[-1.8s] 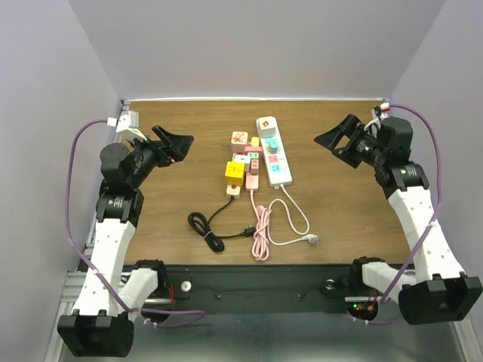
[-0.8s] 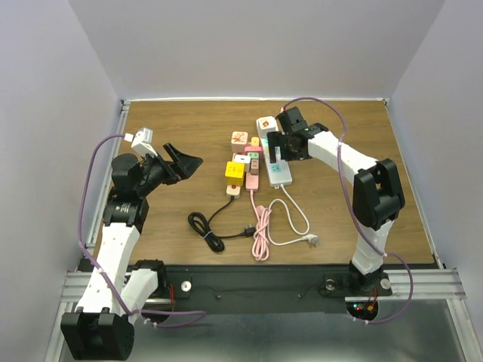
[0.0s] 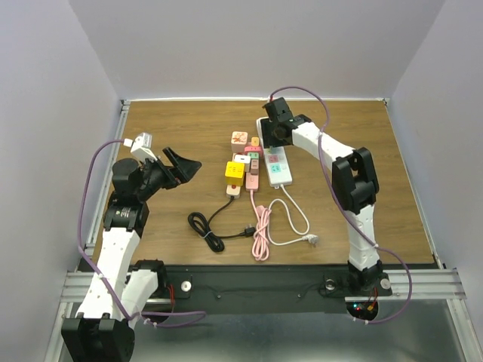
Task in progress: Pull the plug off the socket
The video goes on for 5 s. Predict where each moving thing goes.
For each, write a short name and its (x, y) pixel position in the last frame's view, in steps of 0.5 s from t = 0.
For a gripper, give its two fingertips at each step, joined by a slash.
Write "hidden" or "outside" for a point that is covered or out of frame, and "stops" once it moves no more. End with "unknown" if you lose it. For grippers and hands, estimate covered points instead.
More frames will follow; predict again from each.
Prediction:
white power strip: (275, 153) (274, 153) (281, 163) (292, 181) (292, 186) stops
teal plug: (272, 145) hidden hidden (291, 175) (292, 178) (292, 178) (292, 170) (322, 162) (359, 157) (363, 155) hidden
white cube adapter: (266, 126) (264, 126) (273, 136) (289, 152) (292, 155) (292, 155) hidden hidden (291, 155) stops
robot's left gripper: (183, 168)/(200, 163) (184, 170)/(201, 164) (227, 180)/(232, 181) (273, 197)/(273, 197) (295, 203)/(295, 203) (291, 195)/(291, 195) (295, 189)/(295, 189) (293, 188)/(293, 188) (288, 187)/(288, 187) (289, 190)/(289, 190) (289, 197)/(289, 197)
robot's right gripper: (268, 145)/(282, 142) (269, 148)/(276, 147) (275, 155)/(282, 154) (289, 180)/(296, 181) (287, 180)/(294, 181) (287, 180)/(294, 182) (289, 177)/(296, 178) (303, 159)/(310, 161) (362, 166)/(368, 169) (361, 150)/(375, 157) (342, 132)/(363, 142)

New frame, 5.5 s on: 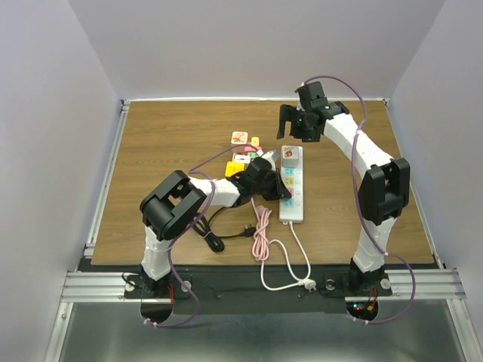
robot's left gripper: (290, 195)/(290, 195) (289, 193)/(289, 193) (287, 191)/(287, 191) (284, 186)/(284, 186) (288, 182)/(288, 182) (292, 180)/(292, 180) (295, 172)/(295, 172) (291, 179)/(291, 179) stops
robot's right gripper: (280, 136)/(303, 139) (277, 152)/(296, 153) (279, 154)/(294, 155) (277, 161)/(297, 162) (280, 161)/(295, 162) (279, 161)/(294, 162) (282, 151)/(298, 152) (281, 159)/(296, 161) (279, 159)/(294, 161) (274, 155)/(289, 157) (291, 141)/(307, 145)

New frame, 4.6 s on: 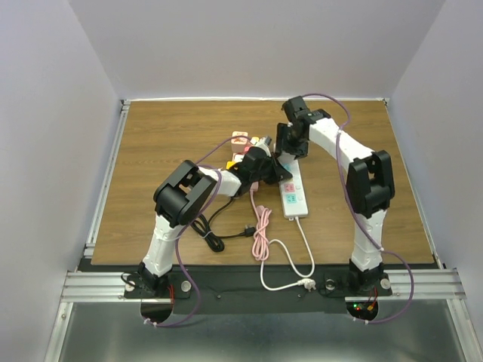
white cube adapter: (288, 151) hidden hidden (349, 137) (349, 138) (349, 137) hidden (342, 135) stops
robot's left gripper: (291, 177)/(291, 177) (290, 177)/(290, 177) (283, 172)/(283, 172) (272, 160)/(272, 160) (261, 165)/(261, 165) (254, 166)/(254, 166) (247, 163)/(247, 163) (232, 166)/(232, 166) (224, 171)/(224, 171) stops
robot's right gripper: (276, 157)/(291, 159) (299, 134)/(315, 138) (338, 131)/(352, 136) (351, 137)/(365, 140) (347, 141)/(365, 144) (344, 133)/(366, 137) (318, 134)/(342, 140) (258, 160)/(279, 159) (249, 167)/(266, 166) (250, 170)/(264, 169) (258, 166)/(268, 165)

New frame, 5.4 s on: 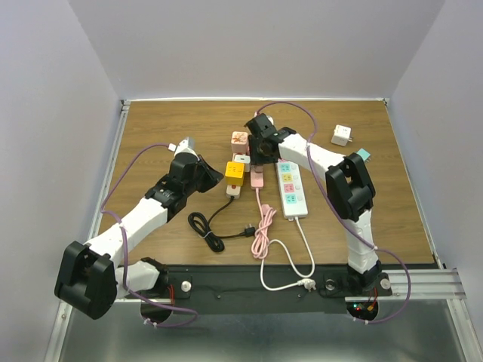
white power strip: (290, 180) (290, 180) (294, 181) (297, 181) (297, 181) (299, 181) (303, 181) stops
pink power strip: (257, 164) (259, 164) (271, 170) (278, 175) (279, 176) (281, 176) (284, 176) stops
brownish pink plug: (257, 164) (261, 165) (272, 171) (280, 176) (281, 177) (283, 177) (287, 177) (287, 175) (290, 166) (316, 156) (348, 157)
wide coral pink plug: (256, 149) (258, 149) (270, 154) (278, 157) (279, 158) (282, 158) (286, 158) (287, 158) hidden (288, 158) (288, 158)
robot's left gripper: (222, 175)/(222, 175) (226, 175)/(226, 175) (248, 183)/(248, 183) (272, 191)/(272, 191) (277, 190)/(277, 190) (279, 186)/(279, 186) (284, 187)/(284, 187) (284, 187)/(284, 187) (286, 186)/(286, 186) (286, 186)/(286, 186) (282, 182)/(282, 182)
robot's right gripper: (256, 162)/(267, 161) (259, 164)/(266, 164) (273, 168)/(280, 167) (278, 175)/(285, 175) (276, 178)/(283, 179) (276, 179)/(283, 179) (281, 179)/(288, 179) (281, 179)/(287, 179) (275, 156)/(282, 157) (340, 135)/(347, 138) (347, 158)/(354, 160)

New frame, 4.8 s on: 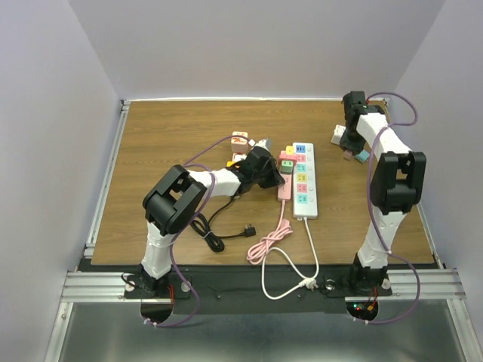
pink power strip: (287, 175) (287, 175) (287, 175) (287, 175) (287, 175) (287, 175) (287, 175) (276, 166) (276, 168) (279, 171) (281, 173)
green plug: (287, 166) (287, 166) (287, 166) (287, 166) (287, 166) (287, 166) (287, 166) (279, 158) (278, 159) (280, 162) (282, 164)
wide coral pink plug: (288, 158) (288, 158) (288, 158) (288, 158) (288, 158) (288, 158) (288, 158) (281, 148) (279, 149) (281, 153) (283, 155)
robot's left gripper: (283, 182)/(283, 182) (281, 183)/(281, 183) (281, 184)/(281, 184) (281, 184)/(281, 184) (280, 184)/(280, 184) (281, 182)/(281, 182) (291, 177)/(291, 177) (290, 180)/(290, 180) (282, 180)/(282, 180) (272, 169)/(272, 169) (282, 178)/(282, 178)
robot's right gripper: (349, 151)/(355, 154) (347, 159)/(360, 163) (330, 141)/(352, 150) (283, 146)/(305, 150) (279, 151)/(293, 153) (282, 156)/(289, 157) (282, 156)/(288, 157) (276, 146)/(283, 147) (277, 149)/(283, 149) (279, 154)/(286, 154) (279, 154)/(285, 154)

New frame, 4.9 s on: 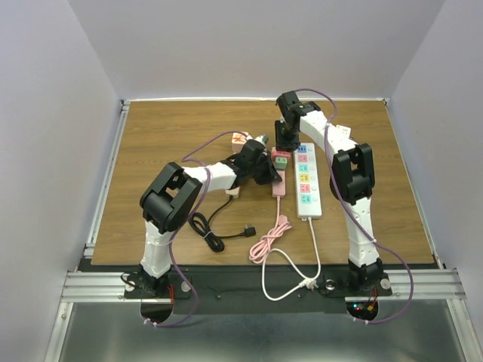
pink power strip: (280, 171) (285, 178) stops
small yellow plug: hidden hidden (294, 153) (295, 147) (320, 144) (333, 152) (332, 155) (332, 155) hidden hidden hidden
green plug: (281, 162) (286, 170) (289, 168) stops
wide coral pink plug: (281, 154) (288, 161) (291, 159) (291, 158) (291, 158) (291, 158) (291, 158) (291, 158) hidden hidden hidden
robot's left gripper: (281, 179)/(281, 179) (284, 178)/(284, 178) (288, 178)/(288, 178) (290, 178)/(290, 178) (288, 177)/(288, 177) (287, 178)/(287, 178) (282, 181)/(282, 181) (274, 190)/(274, 190) (276, 186)/(276, 186) (283, 182)/(283, 182) (287, 180)/(287, 180)
robot's right gripper: (278, 154)/(285, 154) (284, 161)/(291, 161) (289, 158)/(296, 158) (289, 149)/(297, 150) (328, 144)/(335, 146) (326, 145)/(346, 152) (299, 146)/(319, 152) (278, 165)/(297, 168) (281, 171)/(296, 173) stops

